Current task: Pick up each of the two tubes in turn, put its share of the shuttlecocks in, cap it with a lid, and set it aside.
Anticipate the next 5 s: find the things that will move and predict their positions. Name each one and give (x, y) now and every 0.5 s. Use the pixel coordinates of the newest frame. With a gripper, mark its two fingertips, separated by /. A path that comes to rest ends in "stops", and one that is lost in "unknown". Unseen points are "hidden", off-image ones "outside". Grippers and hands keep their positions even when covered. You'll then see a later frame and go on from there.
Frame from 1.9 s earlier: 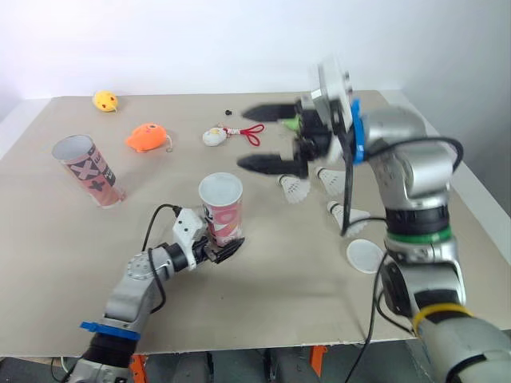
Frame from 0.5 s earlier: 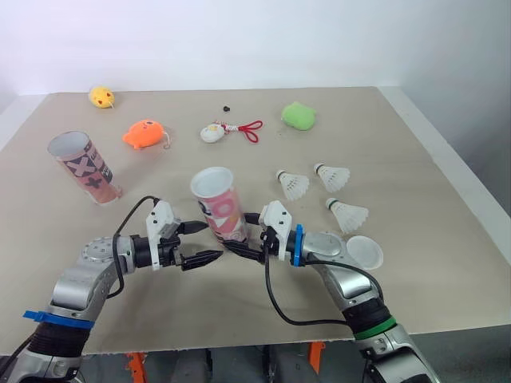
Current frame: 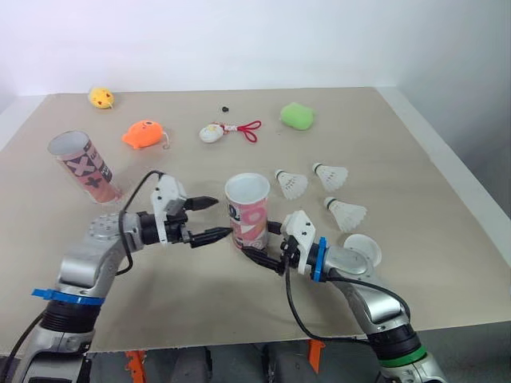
pink tube with circle patterns: (248, 213) (271, 183) (452, 148) (469, 207) (469, 211) (461, 206) (464, 209) stops
pink tube with navy lettering: (85, 168) (89, 166) (96, 164) (91, 169) (93, 168) (86, 168) (87, 165) (89, 162) (94, 157) (96, 155) (103, 148)
left gripper: (233, 230)/(220, 201) (245, 220)/(232, 190) (297, 206)/(283, 170) (308, 215)/(293, 180) (297, 221)/(283, 187) (218, 209)/(190, 193) (171, 202)/(136, 198) (132, 193)/(94, 197) (128, 175)/(99, 179) (129, 169)/(101, 174) (133, 164)/(103, 168)
right gripper: (240, 249)/(257, 223) (256, 220)/(278, 200) (404, 179)/(435, 172) (425, 223)/(455, 220) (420, 244)/(461, 250) (306, 205)/(339, 180) (265, 211)/(290, 185) (232, 216)/(250, 190) (232, 215)/(252, 189) (235, 212)/(257, 187) (252, 209)/(279, 187)

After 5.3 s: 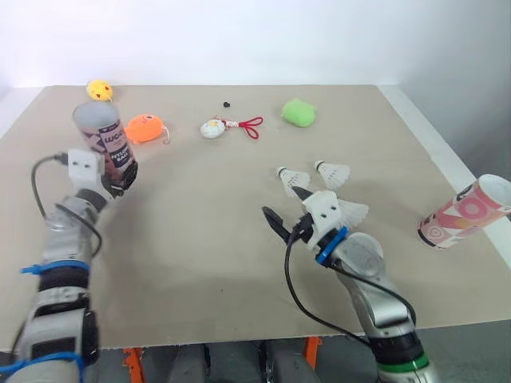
pink tube with navy lettering: (107, 144) (144, 189) (168, 218) (172, 218) (178, 215) (180, 213) (183, 212) (186, 211) stops
white shuttlecock: (294, 182) (291, 180) (288, 179) (252, 186) (215, 193) (200, 201) hidden hidden hidden hidden hidden
white shuttlecock: (347, 211) (345, 210) (342, 209) (342, 209) (344, 210) (349, 212) (350, 212) (346, 207) (314, 184) (255, 186) (212, 198)
left gripper: (136, 161)/(104, 164) (152, 215)/(134, 197) (162, 247)/(153, 219) (165, 246)/(157, 218) (169, 244)/(162, 216) (172, 243)/(165, 214) (174, 241)/(167, 213) (177, 240)/(170, 212) stops
right gripper: (263, 207)/(292, 187) (261, 196)/(293, 183) (270, 187)/(295, 181) (249, 198)/(261, 194) (216, 209)/(224, 203) (255, 201)/(283, 178) (319, 222)/(357, 214) (320, 207)/(354, 203) (301, 190)/(317, 188) (250, 198)/(259, 194) (223, 213)/(240, 188)

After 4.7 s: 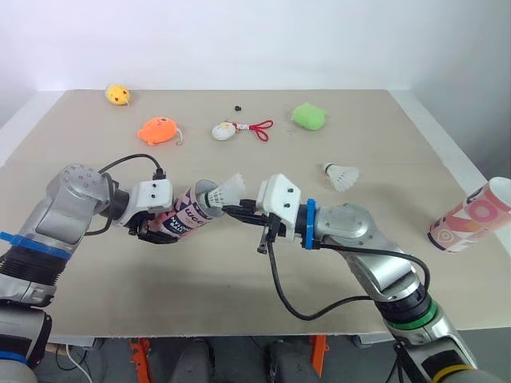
pink tube with navy lettering: (188, 211) (188, 211) (188, 211) (188, 211) (188, 210) (189, 210) (189, 209) (189, 209) (188, 210) (206, 205) (252, 182)
white shuttlecock: (224, 194) (204, 200) (204, 200) (204, 200) hidden hidden hidden hidden hidden hidden hidden
white shuttlecock: (342, 176) (342, 176) (342, 176) (342, 176) (300, 183) (247, 191) (205, 198) hidden hidden (217, 192) (254, 164)
left gripper: (179, 240)/(172, 211) (179, 240)/(172, 211) (179, 240)/(172, 211) (179, 240)/(172, 211) (179, 240)/(172, 211) (180, 239)/(173, 210) (180, 239)/(173, 210) (180, 239)/(173, 210) (180, 239)/(172, 211) (204, 238)/(191, 211) (266, 217)/(244, 199)
right gripper: (222, 208)/(231, 203) (224, 215)/(247, 179) (270, 198)/(291, 176) (315, 181)/(335, 174) (287, 190)/(303, 175) (241, 206)/(253, 177) (203, 218)/(212, 181) (201, 211)/(207, 190) (198, 204)/(201, 199) (233, 204)/(234, 193) (336, 228)/(340, 191)

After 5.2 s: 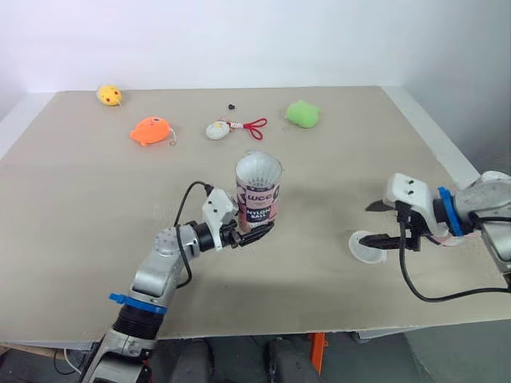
pink tube with navy lettering: (258, 194) (260, 210) (259, 210) (260, 211) (261, 212) stops
white shuttlecock: (259, 176) (261, 192) (259, 192) hidden hidden hidden hidden hidden hidden hidden hidden
white round lid: (368, 247) (366, 246) (360, 244) (316, 220) (272, 196) (261, 193) (260, 195) stops
left gripper: (275, 223)/(249, 207) (275, 235)/(251, 220) (275, 235)/(250, 220) (275, 236)/(251, 221) stops
right gripper: (358, 241)/(365, 210) (355, 247)/(364, 219) (354, 233)/(357, 229) (307, 207)/(308, 202) (259, 181)/(259, 175) (249, 178)/(248, 172) (248, 182)/(246, 176) (245, 189)/(241, 177) (246, 185)/(238, 157) (255, 178)/(248, 154) (258, 201)/(255, 196)

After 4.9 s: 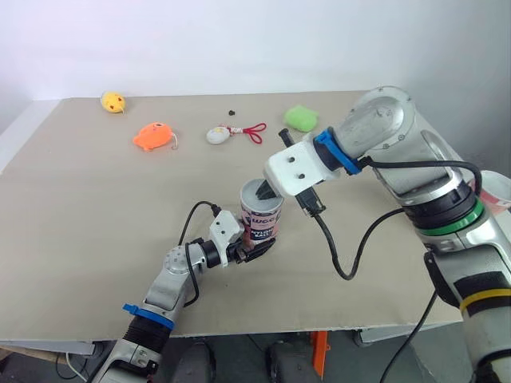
pink tube with navy lettering: (261, 214) (258, 218) (259, 220) (256, 221) (247, 215) (245, 214) (255, 223) (261, 227) (317, 189) (396, 169) (416, 184)
white round lid: (262, 196) (259, 200) (261, 201) (257, 202) (242, 194) (239, 192) (254, 204) (263, 209) (324, 167) (412, 144) (438, 158)
left gripper: (276, 239)/(252, 223) (274, 242)/(250, 227) (267, 252)/(248, 229) (245, 257)/(233, 228) (239, 261)/(230, 230) (239, 258)/(229, 226) (234, 250)/(225, 219) (237, 252)/(228, 221) (250, 226)/(239, 192) (273, 207)/(260, 172) (279, 214)/(267, 179)
right gripper: (259, 199)/(256, 194) (253, 204)/(251, 199) (267, 204)/(269, 180) (270, 232)/(280, 197) (247, 251)/(264, 222) (242, 250)/(260, 224) (245, 259)/(264, 233) (244, 263)/(265, 236) (292, 218)/(317, 202) (360, 189)/(389, 187) (378, 201)/(407, 203)

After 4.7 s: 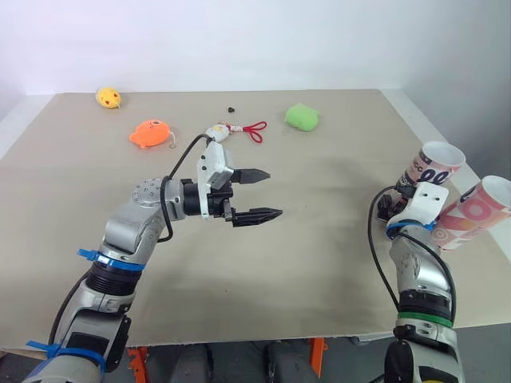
pink tube with circle patterns: (469, 213) (469, 213) (469, 214) (458, 219) (452, 225) (450, 219) (447, 212) (450, 220) (453, 229) (453, 236) (452, 240)
pink tube with navy lettering: (422, 180) (412, 188) (408, 191) (396, 203) (391, 210) (386, 202) (380, 194) (383, 202) (386, 212) (385, 217) (383, 221)
white round lid: (443, 154) (434, 161) (430, 165) (418, 176) (410, 183) (404, 174) (398, 165) (401, 174) (406, 186) (404, 191) (400, 194)
left gripper: (283, 211)/(271, 176) (276, 216)/(263, 182) (273, 218)/(260, 184) (273, 219)/(260, 185) (273, 219)/(260, 186) (274, 221)/(261, 187) (275, 222)/(262, 188) (275, 223)/(262, 190) (274, 225)/(261, 191) stops
right gripper: (383, 197)/(412, 199) (374, 205)/(402, 206) (369, 208)/(398, 210) (357, 221)/(386, 223) (352, 229)/(382, 230) (349, 223)/(378, 223) (345, 216)/(375, 215) (346, 223)/(376, 222) (347, 232)/(378, 232) (347, 239)/(379, 238) (344, 244)/(378, 242)

